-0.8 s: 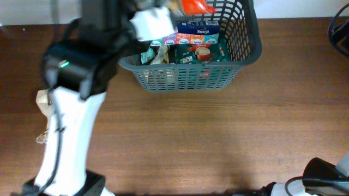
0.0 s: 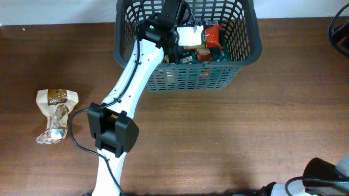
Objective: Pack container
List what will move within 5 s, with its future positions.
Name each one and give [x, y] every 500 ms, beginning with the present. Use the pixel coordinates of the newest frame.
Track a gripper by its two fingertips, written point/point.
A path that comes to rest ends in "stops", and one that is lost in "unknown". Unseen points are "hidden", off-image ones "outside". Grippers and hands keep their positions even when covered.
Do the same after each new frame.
spaghetti pack with orange ends: [183, 40] [183, 44] [183, 48] [183, 52] stops
beige and brown snack bag: [56, 115] [56, 115] [56, 115] [56, 110] [53, 88] [50, 66] [62, 46] [133, 37] [190, 30] hidden hidden
robot's left gripper: [176, 30]/[177, 42] outside/[137, 27] outside/[31, 72] [35, 113]/[59, 107] [50, 120]/[71, 114] [66, 119]/[66, 118] [59, 25]/[60, 26] [152, 4]/[153, 5] [173, 41]/[173, 42] [169, 23]/[181, 51] outside/[50, 26]

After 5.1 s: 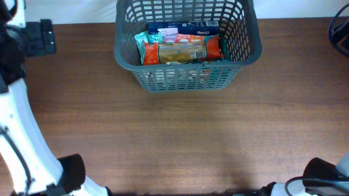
robot's left gripper: outside/[45, 31] [20, 72]/[55, 65] [23, 75]/[57, 68] [24, 75]/[58, 68] [24, 75]/[58, 68] [24, 75]/[58, 68] [24, 75]/[58, 68] [33, 67]/[76, 65] [73, 97]/[113, 105] [100, 117]/[131, 125] [106, 121]/[134, 128]
robot's right gripper: [334, 29]/outside [334, 29]/outside [308, 26]/[336, 45] [325, 92]/outside [277, 120]/[302, 132] [272, 123]/[296, 135] stops

